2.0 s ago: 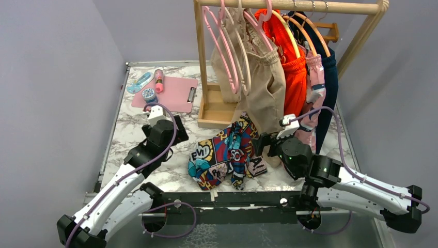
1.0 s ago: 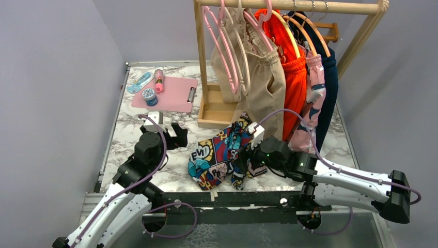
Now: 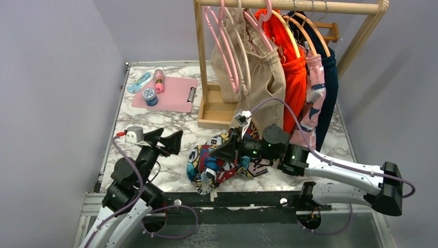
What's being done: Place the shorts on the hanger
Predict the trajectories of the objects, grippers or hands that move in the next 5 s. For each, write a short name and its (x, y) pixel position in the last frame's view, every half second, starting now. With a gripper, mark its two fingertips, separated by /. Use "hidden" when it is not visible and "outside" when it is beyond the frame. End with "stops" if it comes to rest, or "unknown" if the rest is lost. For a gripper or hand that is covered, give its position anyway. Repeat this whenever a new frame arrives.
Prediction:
colorful comic print shorts: (224, 158) (222, 160) (222, 159) (222, 158) (212, 155) (201, 152) (193, 151) (192, 151) (190, 148) (196, 145) (209, 151)
robot's left gripper: (163, 128)/(181, 130) (164, 128)/(182, 130) (169, 129)/(187, 131) (195, 137)/(212, 143) (208, 150)/(219, 156) (177, 124)/(177, 124) (159, 124)/(159, 124) (159, 124)/(159, 124) (154, 114)/(154, 114) (140, 94)/(140, 94) (160, 99)/(161, 99)
robot's right gripper: (211, 154)/(211, 154) (203, 149)/(204, 149) (213, 155)/(222, 147) (234, 163)/(243, 155) (236, 159)/(246, 150) (237, 156)/(248, 148) (233, 160)/(243, 152) (223, 165)/(233, 156) (224, 157)/(224, 156) (242, 143)/(242, 143) (236, 137)/(236, 137)

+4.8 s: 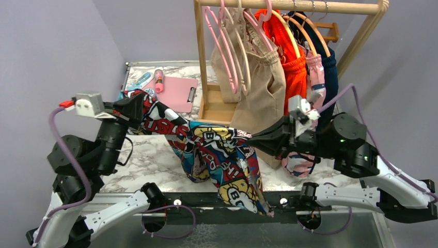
colorful comic print shorts: (207, 148) (212, 154) (218, 160) (223, 165) (222, 167) (221, 168) (221, 169) (221, 169) (223, 167) (227, 168) (233, 171)
robot's left gripper: (142, 92)/(142, 92) (172, 100)/(172, 100) (216, 132)/(217, 132) (198, 131)/(217, 139) (155, 130)/(176, 129) (150, 131)/(171, 129) (153, 134)/(173, 132) (151, 138)/(171, 135) (152, 140)/(170, 136) (153, 140)/(172, 136) (159, 138)/(179, 135)
robot's right gripper: (243, 138)/(243, 138) (243, 140)/(243, 140) (253, 162)/(257, 152) (239, 169)/(243, 155) (202, 168)/(206, 157) (174, 148)/(181, 137) (167, 135)/(175, 126) (172, 142)/(180, 133) (181, 131)/(181, 131) (199, 138)/(199, 137) (210, 155)/(210, 155)

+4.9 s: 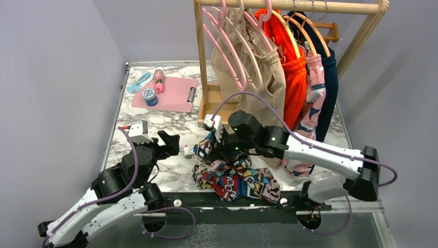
colorful comic print shorts: (231, 171) (239, 171) (243, 171) (244, 171) (245, 172) (245, 172) (245, 172) (242, 167) (228, 153) (223, 155) (222, 159)
robot's left gripper: (158, 138)/(178, 135) (171, 141)/(191, 140) (200, 148)/(216, 152) (214, 147)/(228, 156) (217, 140)/(228, 156) (226, 145)/(231, 157) (233, 151)/(234, 154) (219, 132)/(219, 132) (193, 108)/(194, 109) (211, 132)/(212, 132) (208, 128)/(208, 128)
robot's right gripper: (208, 157)/(208, 157) (239, 146)/(240, 145) (254, 145)/(254, 145) (253, 151)/(253, 151) (250, 151)/(250, 151) (249, 150)/(249, 150) (248, 149)/(248, 149) (246, 149)/(247, 148) (235, 144)/(243, 134) (240, 145)/(249, 136) (236, 151)/(243, 144)

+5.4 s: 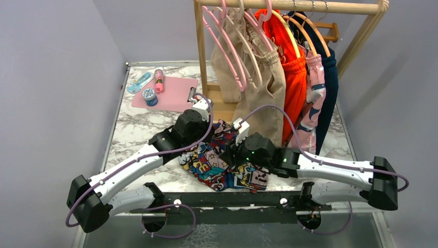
colorful comic print shorts: (222, 159) (222, 159) (222, 159) (222, 159) (222, 159) (223, 159) (225, 159) (226, 159) (226, 159) (226, 159) (218, 149)
robot's left gripper: (215, 129)/(215, 129) (214, 132)/(215, 132) (219, 133)/(219, 134) (220, 134)/(221, 134) (220, 134)/(220, 135) (221, 136)/(221, 136) (198, 130)/(216, 137) (183, 145)/(203, 143) (182, 140)/(195, 136) (190, 140)/(197, 137) (189, 131)/(189, 131)
robot's right gripper: (220, 155)/(227, 149) (221, 148)/(231, 143) (218, 139)/(228, 135) (218, 135)/(226, 132) (223, 132)/(226, 131) (224, 132)/(225, 132) (240, 130)/(241, 130) (252, 136)/(252, 136) (254, 139)/(254, 139) (254, 141)/(254, 141) (250, 140)/(250, 140)

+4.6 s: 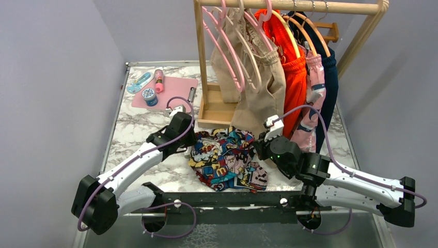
colorful comic print shorts: (226, 159) (216, 147) (207, 135) (207, 153) (211, 162) (211, 162) (211, 162) (211, 162) (211, 161) (208, 156) (205, 153)
robot's left gripper: (191, 139)/(196, 138) (187, 126)/(187, 126) (150, 94)/(150, 94) (176, 140)/(182, 140) (182, 144)/(196, 144) (201, 155)/(216, 162) (196, 160)/(213, 171) (195, 164)/(208, 175) (202, 168)/(202, 168) (185, 120)/(186, 120) (178, 131)/(178, 131)
robot's right gripper: (253, 141)/(253, 141) (249, 137)/(249, 137) (256, 115)/(256, 115) (255, 154)/(255, 154) (260, 158)/(260, 158) (261, 157)/(261, 157) (261, 157)/(261, 157) (260, 157)/(261, 156) (261, 156)/(261, 156) (256, 151)/(257, 151) (252, 158)/(252, 158)

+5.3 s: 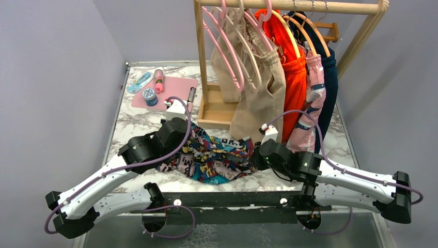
colorful comic print shorts: (207, 156) (206, 156) (206, 156) (204, 154) (196, 139) (189, 118) (201, 110) (214, 106) (211, 111) (217, 125) (224, 108)
robot's left gripper: (182, 130)/(182, 130) (184, 129)/(184, 129) (185, 129)/(185, 129) (185, 130)/(185, 130) (162, 110)/(162, 110) (139, 75)/(139, 75) (119, 46)/(119, 46) (147, 50)/(147, 50) (160, 77)/(160, 77) (149, 60)/(149, 60) (142, 62)/(143, 62)
robot's right gripper: (250, 158)/(253, 158) (241, 159)/(250, 155) (239, 159)/(247, 155) (238, 154)/(241, 153) (240, 131)/(240, 131) (255, 83)/(255, 83) (293, 59)/(293, 59) (259, 64)/(259, 64) (266, 84)/(266, 84) (267, 71)/(267, 71) (306, 68)/(306, 68)

